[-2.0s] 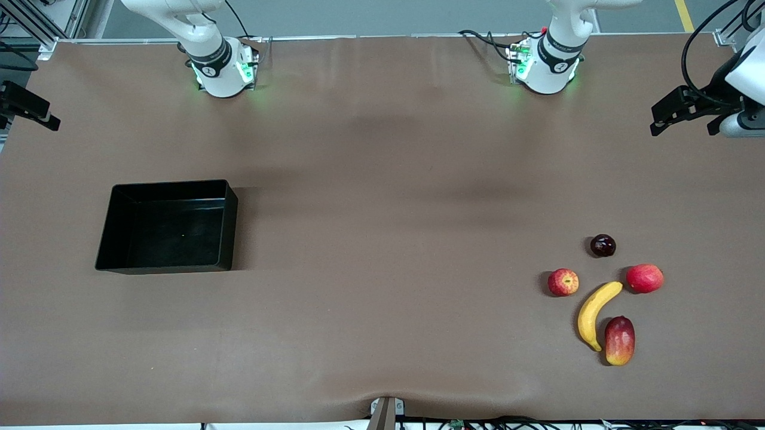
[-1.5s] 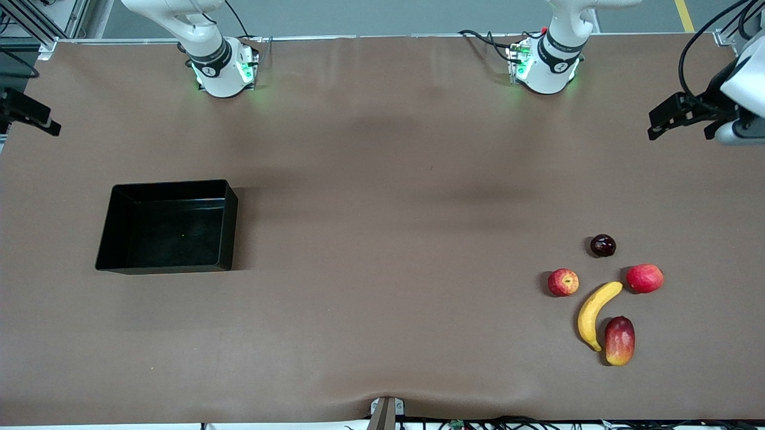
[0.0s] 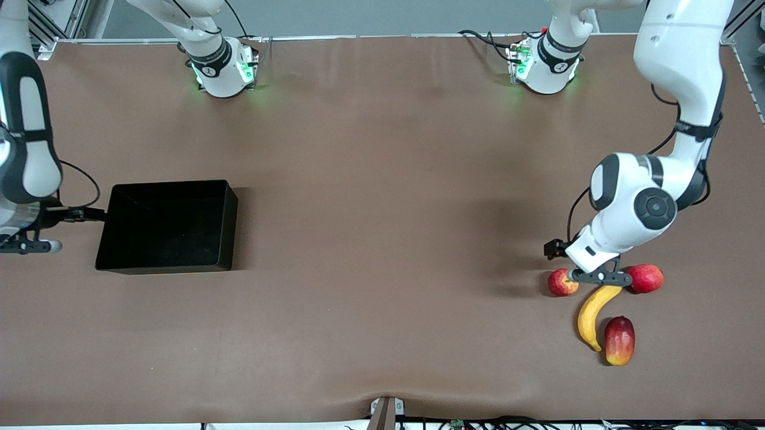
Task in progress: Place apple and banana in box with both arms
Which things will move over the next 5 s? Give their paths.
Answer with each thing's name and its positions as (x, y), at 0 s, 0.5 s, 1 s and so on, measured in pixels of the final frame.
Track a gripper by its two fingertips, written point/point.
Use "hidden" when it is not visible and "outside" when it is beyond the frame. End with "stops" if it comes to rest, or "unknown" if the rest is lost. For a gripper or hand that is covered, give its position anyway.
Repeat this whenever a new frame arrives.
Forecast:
black box: (167, 227) (170, 223) (172, 218) (204, 225) (261, 230) (346, 227) (398, 237) (410, 239) stops
red-yellow apple: (563, 282) (563, 282) (563, 283) (579, 273) (574, 253) (532, 219) (481, 211) hidden hidden hidden (438, 225)
robot's left gripper: (551, 257)/(585, 260) (549, 277)/(584, 281) (552, 285)/(576, 288) (562, 284)/(586, 286) (579, 253)/(607, 256) (522, 218)/(550, 217) (467, 204)/(493, 201) (439, 221)/(463, 220) (432, 226)/(454, 227) (425, 229)/(451, 230) (467, 243)/(504, 242)
robot's right gripper: (76, 220)/(108, 219) (102, 227)/(119, 225) (115, 224)/(117, 223) (127, 221)/(128, 221) (200, 228)/(202, 228) (290, 223)/(292, 222) (345, 229)/(347, 229) (339, 236)/(358, 237) (272, 252)/(306, 258) (165, 233)/(201, 240) (66, 192)/(108, 200)

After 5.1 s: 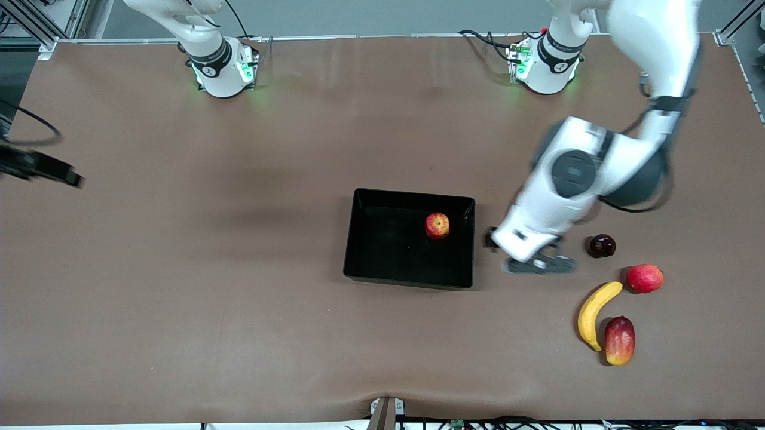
yellow banana: (594, 314) (594, 314) (594, 314) (594, 314) (594, 320) (565, 305) (502, 281) (434, 255) (396, 240) stops
robot's left gripper: (493, 249)/(532, 249) (565, 271)/(601, 284) (570, 286)/(601, 307) (585, 296)/(610, 315) (591, 304)/(602, 313) (563, 287)/(575, 295) (480, 258)/(493, 264) (406, 234)/(419, 238) (383, 227)/(394, 231) (383, 232)/(393, 235) (379, 239)/(399, 243)
robot's right gripper: (36, 177)/(81, 184) outside/(46, 140) (13, 127)/(62, 131) (6, 124)/(58, 128) (9, 125)/(60, 129) (9, 126)/(60, 130) (8, 129)/(59, 133) (12, 134)/(62, 138) stops

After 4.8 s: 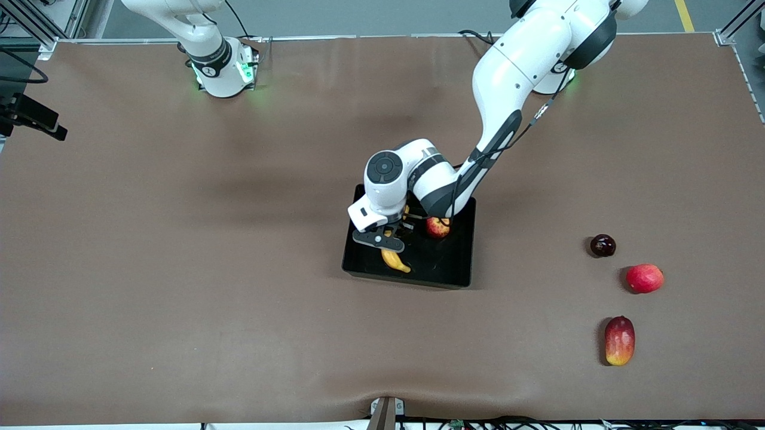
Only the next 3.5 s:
robot's left gripper: (382, 234)/(395, 237) (383, 249)/(416, 254) (482, 262)/(527, 256) (586, 234)/(636, 226) (635, 190)/(687, 187) (631, 141)/(683, 138) stops

